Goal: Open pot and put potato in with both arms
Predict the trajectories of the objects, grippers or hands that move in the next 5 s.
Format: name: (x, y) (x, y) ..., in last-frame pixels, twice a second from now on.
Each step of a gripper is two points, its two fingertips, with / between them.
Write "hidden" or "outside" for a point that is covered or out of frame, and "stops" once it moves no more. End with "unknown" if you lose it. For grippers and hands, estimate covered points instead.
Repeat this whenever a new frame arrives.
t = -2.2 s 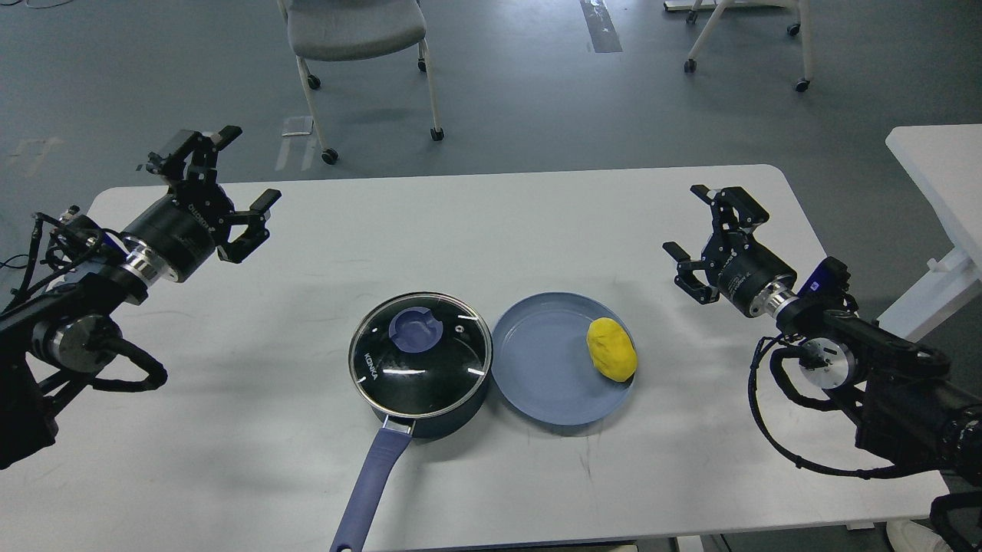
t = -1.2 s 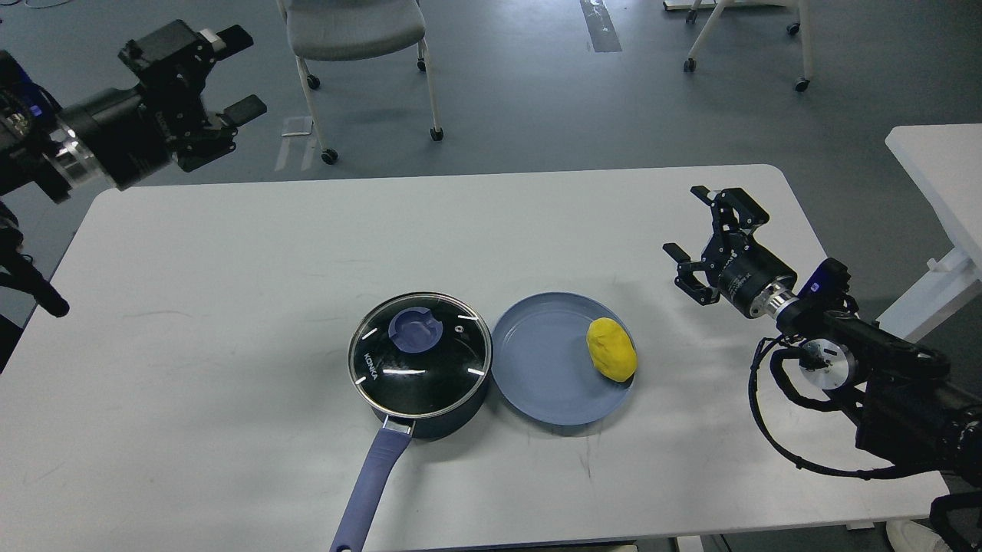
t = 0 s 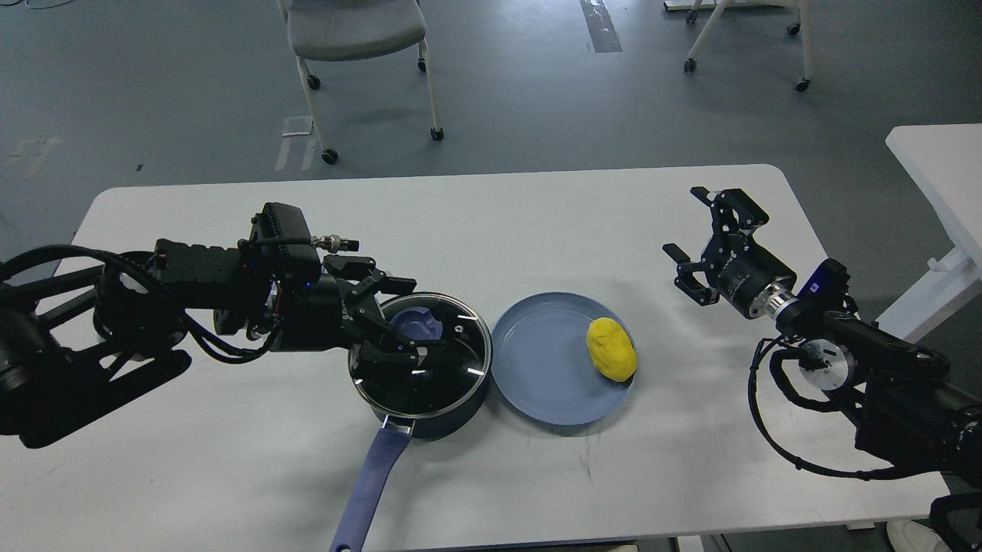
glass lid with blue knob: (420, 353) (420, 353) (420, 351) (345, 333) (243, 309) (202, 332) (194, 358) stops
robot's left gripper: (439, 344)/(412, 290) (441, 350)/(415, 299) (436, 343)/(422, 314) (408, 306)/(396, 283) (261, 268)/(243, 252) (210, 333)/(186, 317) (201, 354)/(154, 327) (211, 168)/(183, 195) (162, 38)/(196, 108) (173, 51)/(208, 121) (173, 57)/(207, 126)
robot's right gripper: (698, 191)/(670, 243) (698, 191)/(670, 243) (696, 193)/(668, 246) (695, 193)/(667, 245) (695, 194)/(667, 247) (696, 195)/(668, 248) (699, 195)/(671, 248) (695, 183)/(677, 238) (633, 166)/(675, 187) (586, 310)/(628, 274) (591, 343)/(630, 306)

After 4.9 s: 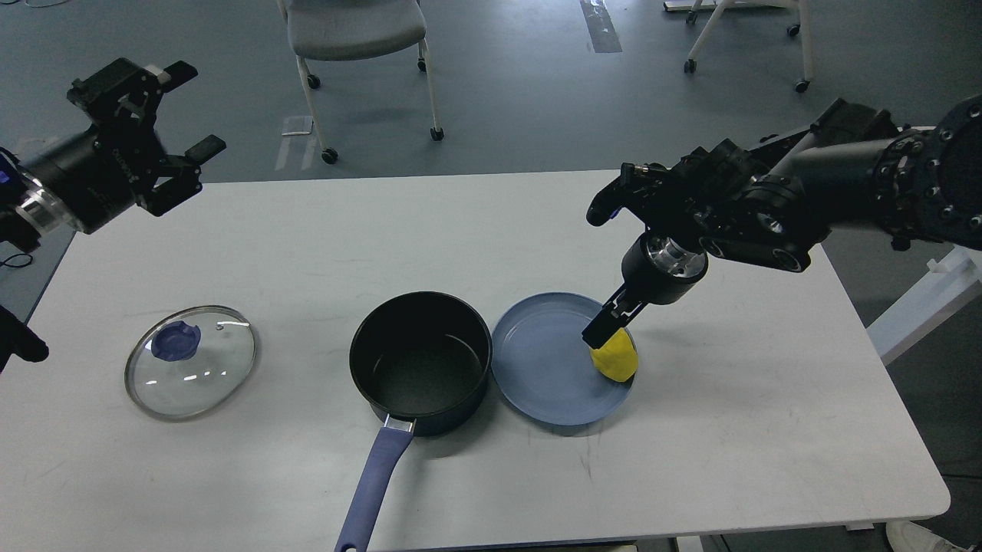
yellow potato: (612, 350) (611, 351) (609, 353) (596, 341) (530, 270) (480, 276) (464, 307) (452, 327) (432, 360) (400, 375) (394, 376)
robot's left gripper: (174, 57)/(207, 127) (172, 57)/(206, 126) (170, 56)/(204, 126) (169, 55)/(203, 125) (164, 45)/(200, 116) (172, 47)/(208, 117) (176, 47)/(212, 118) (181, 50)/(217, 121) (180, 51)/(215, 122) (181, 62)/(215, 132) (202, 93)/(234, 159)
robot's right gripper: (591, 340)/(630, 303) (586, 361)/(624, 324) (594, 356)/(612, 338) (589, 339)/(602, 329) (503, 265)/(518, 257) (465, 256)/(482, 253) (449, 292)/(468, 289) (433, 308)/(463, 304) (418, 305)/(467, 302) (374, 218)/(425, 227) (556, 117)/(562, 171)

